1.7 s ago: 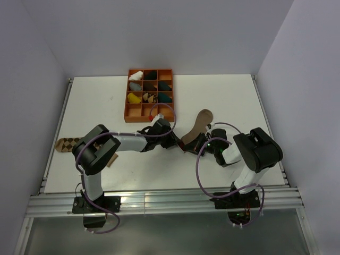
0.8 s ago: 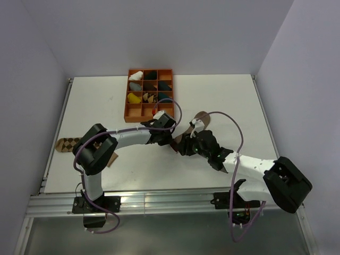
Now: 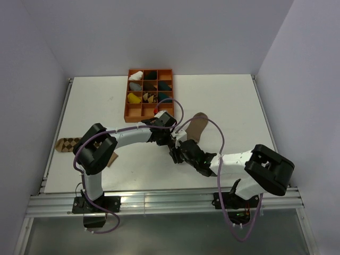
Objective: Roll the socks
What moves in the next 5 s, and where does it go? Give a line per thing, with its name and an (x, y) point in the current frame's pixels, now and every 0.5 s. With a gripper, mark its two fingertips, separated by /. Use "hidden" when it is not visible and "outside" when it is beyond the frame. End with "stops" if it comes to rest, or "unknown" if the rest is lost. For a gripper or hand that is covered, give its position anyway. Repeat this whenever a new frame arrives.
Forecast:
robot's left gripper: (169, 143)/(169, 143) (169, 143)/(169, 143) (155, 141)/(166, 136) (158, 141)/(168, 136) (162, 145)/(171, 139) (168, 144)/(173, 141) (172, 143)/(172, 142) (171, 143)/(171, 143) (171, 143)/(171, 143) (171, 143)/(171, 143) (161, 144)/(170, 140)
robot's right gripper: (169, 153)/(175, 149) (172, 150)/(173, 150) (173, 149)/(173, 149) (174, 149)/(174, 149) (177, 148)/(177, 148) (177, 148)/(177, 148) (178, 144)/(182, 145) (173, 150)/(179, 147) (170, 150)/(176, 146) (173, 149)/(175, 148) (173, 148)/(174, 148)

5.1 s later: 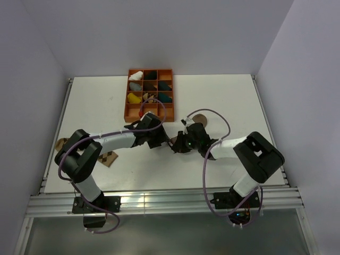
robot's left gripper: (161, 144)/(169, 140) (163, 144)/(170, 140) (165, 144)/(170, 141) (171, 143)/(171, 143) (170, 143)/(170, 143) (169, 143)/(170, 143) (169, 142)/(170, 142) (164, 144)/(171, 142) (160, 143)/(169, 138) (167, 145)/(175, 142) (170, 144)/(175, 142)
robot's right gripper: (172, 148)/(173, 148) (172, 149)/(172, 149) (173, 149)/(173, 149) (176, 147)/(178, 148) (174, 149)/(179, 147) (169, 150)/(175, 147) (173, 148)/(173, 148) (174, 149)/(174, 149) (176, 148)/(176, 148) (179, 148)/(179, 148) (179, 147)/(179, 147)

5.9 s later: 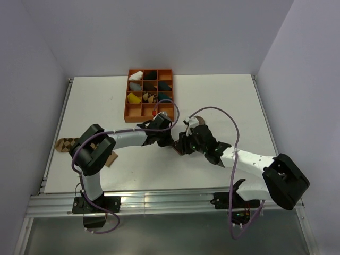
robot's left gripper: (174, 144)/(174, 144) (173, 144)/(174, 144) (165, 145)/(173, 142) (163, 143)/(174, 138) (168, 142)/(178, 138) (172, 140)/(181, 137) (177, 140)/(181, 138) (178, 140)/(180, 139) stops
robot's right gripper: (176, 146)/(182, 144) (175, 153)/(180, 149) (176, 151)/(176, 151) (181, 146)/(181, 146) (183, 146)/(183, 146) (185, 146)/(185, 146) (186, 146)/(186, 146) (184, 144)/(187, 145) (179, 145)/(185, 143) (177, 149)/(183, 146) (177, 149)/(182, 147)

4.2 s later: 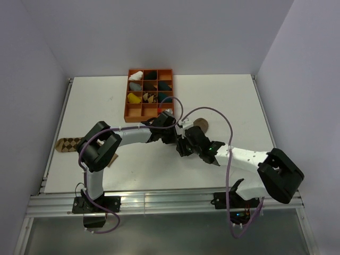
plain brown sock: (194, 135) (194, 135) (194, 136) (191, 137) (182, 138) (179, 139) (180, 138) stops
robot's left gripper: (177, 142)/(179, 141) (176, 142)/(178, 141) (176, 142)/(178, 141) (169, 142)/(177, 140) (151, 142)/(163, 137) (158, 148)/(169, 144) (162, 145)/(171, 141) (168, 143)/(170, 142) stops
robot's right gripper: (177, 149)/(183, 146) (177, 149)/(183, 146) (177, 149)/(182, 147) (179, 148)/(179, 148) (170, 150)/(170, 150) (171, 148)/(171, 148) (173, 148)/(173, 148) (175, 146)/(176, 147) (172, 149)/(178, 146) (168, 152)/(175, 147) (170, 150)/(172, 149)

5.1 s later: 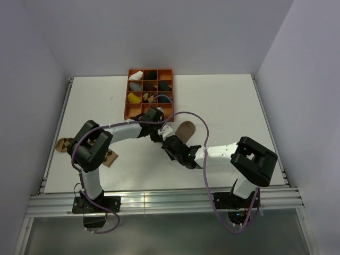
robot's left gripper: (165, 141)/(169, 140) (150, 142)/(162, 137) (152, 144)/(163, 139) (157, 144)/(167, 138) (159, 144)/(168, 139) (165, 143)/(171, 140) (168, 143)/(170, 142) (167, 142)/(170, 141) (166, 140)/(168, 140) stops
robot's right gripper: (171, 149)/(171, 149) (170, 148)/(170, 148) (169, 147)/(169, 147) (171, 147)/(171, 147) (172, 148)/(172, 148) (173, 148)/(173, 148) (174, 143)/(178, 144) (170, 150)/(176, 146) (167, 153)/(174, 147) (167, 154)/(172, 147) (168, 149)/(168, 149)

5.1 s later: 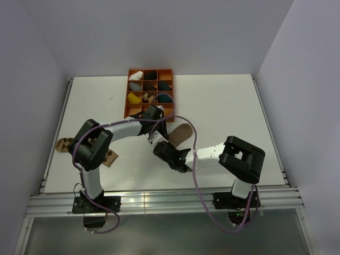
plain brown sock: (177, 137) (169, 136) (162, 136) (162, 137) (162, 139) (164, 140) (164, 139) (163, 138) stops
robot's left gripper: (162, 139)/(168, 138) (145, 141)/(157, 137) (145, 140)/(157, 135) (151, 132)/(158, 130) (160, 133)/(162, 133) (162, 134)/(165, 134) (151, 126)/(164, 121) (145, 148)/(154, 141) (150, 145)/(157, 137) stops

